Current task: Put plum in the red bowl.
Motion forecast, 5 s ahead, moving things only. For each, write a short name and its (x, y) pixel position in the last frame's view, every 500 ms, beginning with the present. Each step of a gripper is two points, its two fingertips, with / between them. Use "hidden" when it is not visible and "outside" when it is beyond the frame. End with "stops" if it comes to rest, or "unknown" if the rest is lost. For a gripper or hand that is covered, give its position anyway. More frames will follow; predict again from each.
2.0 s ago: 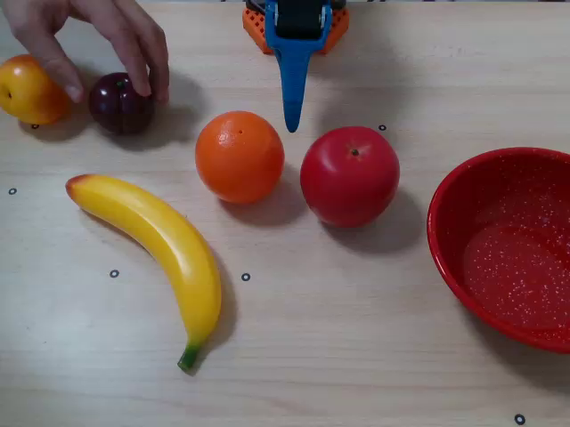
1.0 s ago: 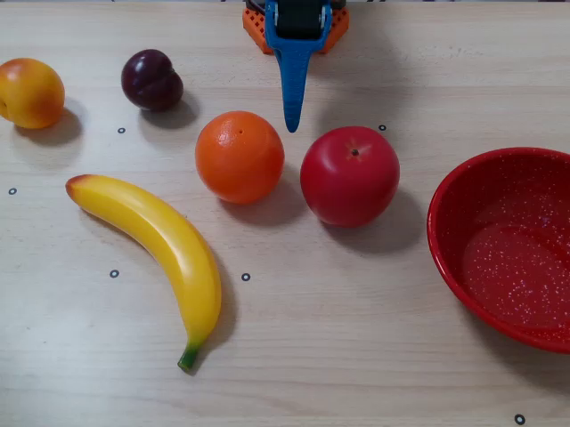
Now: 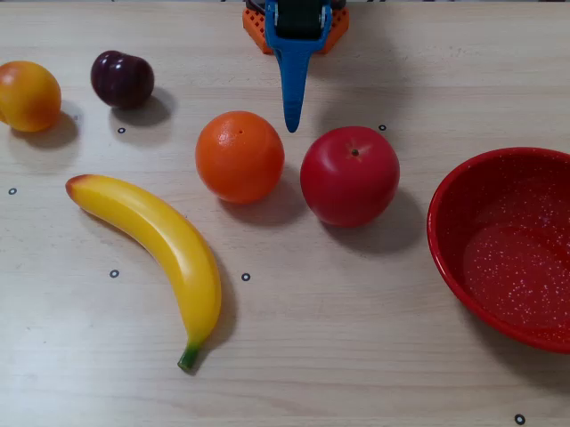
dark purple plum: (122, 80) (121, 78) (120, 77) (135, 58) (130, 77) (144, 85) (142, 83) (137, 73) stops
blue robot gripper: (292, 130)/(292, 127) (292, 130)/(292, 127) (292, 130)/(292, 127) (292, 130)/(292, 127) (292, 130)/(292, 127) (292, 130)/(292, 127) (292, 130)/(292, 127) (292, 130)/(292, 127) (292, 130)/(292, 127) (292, 133)/(292, 130) (265, 105)/(266, 102)

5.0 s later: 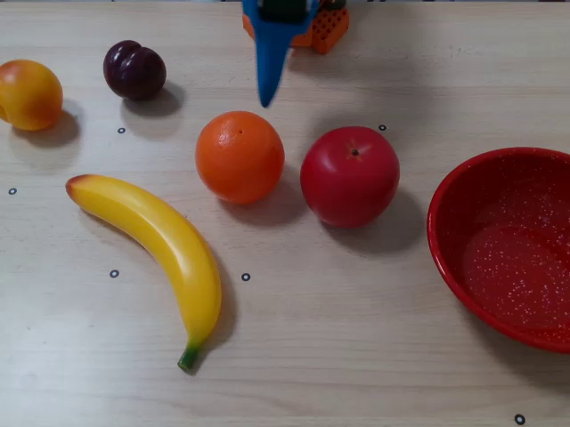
blue robot gripper: (265, 105)/(266, 102) (216, 56)/(218, 53) (180, 57)/(191, 42) (143, 57)/(164, 31) (107, 58)/(137, 20) (106, 61)/(142, 17) (106, 63)/(142, 18) (111, 71)/(147, 25) (117, 78)/(150, 33) (122, 86)/(154, 41) (123, 92)/(153, 46)

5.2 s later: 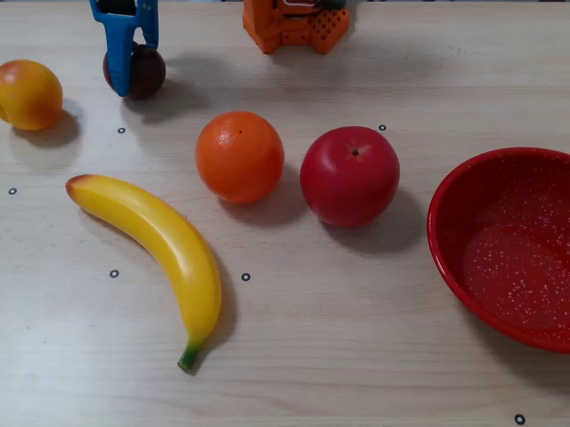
dark purple plum: (134, 70) (134, 71) (137, 63) (128, 48) (56, 4) (166, 35) (370, 55) (485, 83) (502, 151) (520, 219) (537, 270)
blue robot gripper: (122, 94)/(152, 48) (117, 95)/(147, 49) (130, 94)/(150, 48) (122, 79)/(139, 36) (47, 40)/(75, 1) (173, 73)/(168, 30) (408, 86)/(343, 44) (542, 102)/(443, 68) (553, 160)/(460, 132) (564, 219)/(476, 197) (568, 237)/(497, 225)

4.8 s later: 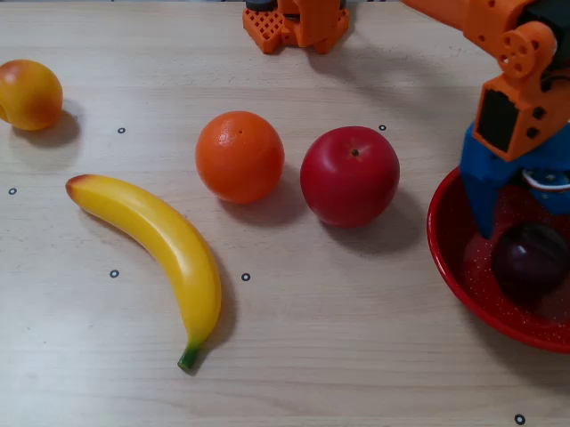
dark purple plum: (530, 260) (548, 284) (519, 278) (516, 264) (523, 260) (517, 250) (507, 260) (507, 257) (511, 254) (507, 255) (496, 255)
blue robot gripper: (568, 254)/(486, 236) (568, 210)/(513, 209) (514, 163)/(495, 163) (444, 106)/(436, 105) (360, 54)/(355, 53) (320, 69)/(316, 69) (318, 108)/(316, 106) (324, 129)/(322, 126) (313, 130)/(312, 127) stops

